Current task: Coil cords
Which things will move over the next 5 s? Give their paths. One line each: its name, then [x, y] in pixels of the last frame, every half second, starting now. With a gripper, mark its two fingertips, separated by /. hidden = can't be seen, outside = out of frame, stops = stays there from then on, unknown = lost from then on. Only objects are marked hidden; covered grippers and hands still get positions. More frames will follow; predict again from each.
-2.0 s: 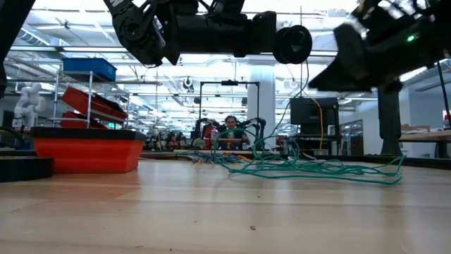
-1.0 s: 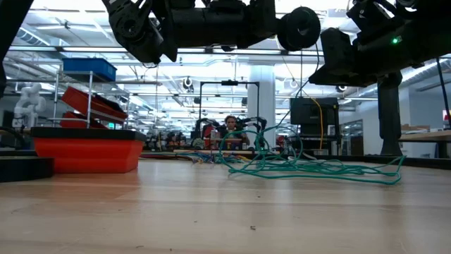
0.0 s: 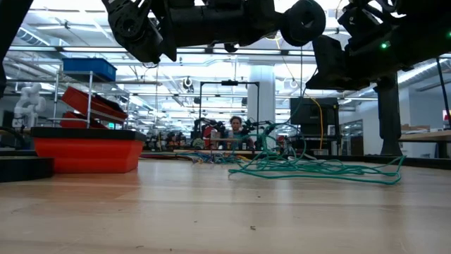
black spool: [303, 23] [300, 29] [297, 36] [297, 35] [297, 35] [297, 34] [298, 33] [300, 32] [299, 43] [272, 29] [269, 7]
robot's left gripper: [291, 17]/[291, 17] [289, 21]/[289, 21] [285, 33]/[285, 33] [290, 23]/[290, 23] [286, 29]/[286, 29] [286, 26]/[286, 26] [287, 25]/[287, 25] [288, 24]/[288, 24] [288, 36]/[288, 36] [262, 30]/[262, 30] [261, 3]/[261, 3]
robot's right gripper: [309, 86]/[309, 86] [290, 82]/[290, 82] [284, 69]/[284, 69] [287, 81]/[287, 81] [295, 79]/[295, 79] [312, 92]/[319, 94] [309, 95]/[317, 96] [305, 98]/[314, 99] [311, 104]/[318, 104] [340, 98]/[347, 98] [336, 35]/[341, 38]

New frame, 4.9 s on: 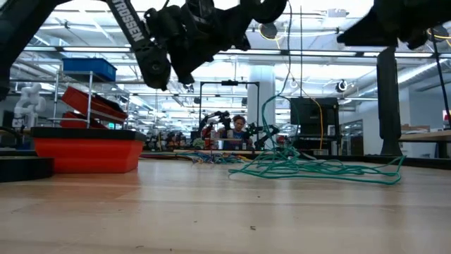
black spool: [266, 4] [288, 27] [296, 28] [297, 27] [296, 24] [298, 16] [302, 11] stops
robot's left gripper: [258, 0]/[258, 0] [285, 38]/[285, 37] [290, 28]/[290, 28] [290, 26]/[289, 26] [291, 33]/[290, 32] [275, 71]/[267, 61] [291, 69]/[277, 56] [316, 79]/[306, 64] [317, 89]/[311, 75] [316, 89]/[311, 75] [312, 73]/[307, 63]
robot's right gripper: [340, 40]/[345, 43] [314, 13]/[317, 18] [303, 18]/[306, 23] [299, 16]/[299, 18] [299, 22]/[299, 22] [299, 7]/[299, 7] [306, 1]/[306, 1] stops

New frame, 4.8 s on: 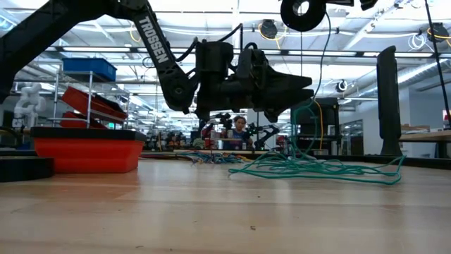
black spool: [303, 8] [303, 8] [303, 8] [305, 22] [309, 45] [307, 81] [297, 91] [286, 95] [278, 81] [277, 69] [281, 54]
green cord: [311, 153] [311, 153] [311, 154] [310, 155] [306, 158] stops
robot's left gripper: [314, 91]/[311, 81] [316, 104]/[314, 96] [322, 101]/[322, 94] [321, 106]/[321, 103] [293, 108]/[293, 108] [281, 81]/[281, 80] [285, 83]/[285, 83] [295, 66]/[295, 66] [295, 86]/[295, 86] [284, 102]/[284, 102] [270, 113]/[273, 114]
robot's right gripper: outside outside outside [306, 0]/[306, 0] [310, 31]/[310, 31] [307, 73]/[307, 73] [306, 81]/[306, 81] [288, 86]/[288, 86] [279, 71]/[279, 71] [279, 59]/[279, 59] [284, 48]/[284, 48]

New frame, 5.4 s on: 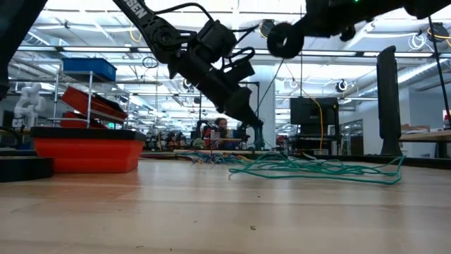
black spool: [285, 40] [304, 15] [309, 14] [309, 15] [309, 15] [309, 15] [309, 16] [310, 21] [310, 30] [309, 30] [304, 21]
robot's left gripper: [257, 125]/[260, 126] [237, 136]/[239, 139] [247, 128]/[247, 128] [273, 95]/[275, 99] [282, 105]/[283, 107] [278, 116]/[278, 116] [224, 144]/[224, 144] [186, 152]/[186, 152] [168, 150]/[167, 152] [186, 126]/[184, 128] [271, 54]/[274, 49]
robot's right gripper: [289, 33]/[289, 33] [309, 3]/[309, 3] [313, 4]/[313, 4] [312, 7]/[312, 7] [312, 5]/[312, 5] [312, 7]/[312, 7] [312, 7]/[312, 7] [313, 12]/[313, 12] [312, 23]/[312, 23] [312, 23]/[312, 23] [306, 13]/[306, 13]

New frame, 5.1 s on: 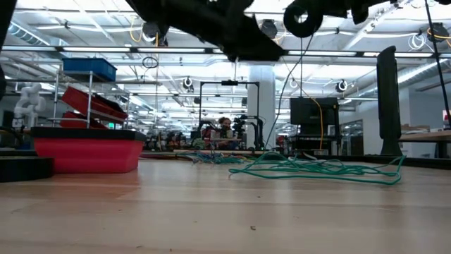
black spool: [303, 18] [302, 16] [302, 15] [302, 16] [302, 17] [302, 21] [298, 42] [289, 73] [281, 83] [266, 71] [262, 63]
robot's left gripper: [279, 58]/[282, 54] [286, 62]/[293, 65] [287, 84]/[294, 86] [289, 88]/[293, 90] [283, 86]/[286, 88] [272, 96]/[272, 96] [261, 65]/[261, 65] [260, 67]/[260, 67] [265, 62]/[265, 62] [274, 57]/[274, 57] [273, 64]/[273, 64]
robot's right gripper: [305, 10]/[305, 10] [304, 7]/[304, 7] [304, 5]/[304, 5] [304, 8]/[304, 8] [304, 8]/[304, 8] [304, 11]/[304, 11] [301, 35]/[301, 35] [288, 64]/[288, 64] [281, 75]/[281, 75] [270, 63]/[270, 63] [267, 54]/[267, 54]

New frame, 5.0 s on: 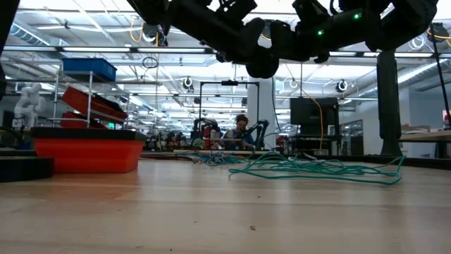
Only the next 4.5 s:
black spool: [262, 63] [267, 41] [277, 22] [279, 21] [280, 23] [279, 24] [279, 25] [274, 30] [277, 60] [281, 89]
robot's left gripper: [273, 64]/[273, 64] [270, 71]/[272, 71] [281, 71]/[284, 70] [278, 90]/[282, 89] [288, 79]/[292, 76] [292, 98]/[297, 96] [292, 100]/[293, 99] [278, 115]/[278, 115] [257, 104]/[257, 104] [252, 88]/[252, 88]
robot's right gripper: [267, 54]/[267, 54] [272, 33]/[272, 33] [283, 10]/[283, 10] [285, 13]/[285, 13] [284, 13]/[284, 13] [284, 14]/[284, 14] [284, 16]/[284, 16] [279, 20]/[279, 20] [279, 50]/[279, 50] [283, 81]/[283, 81]

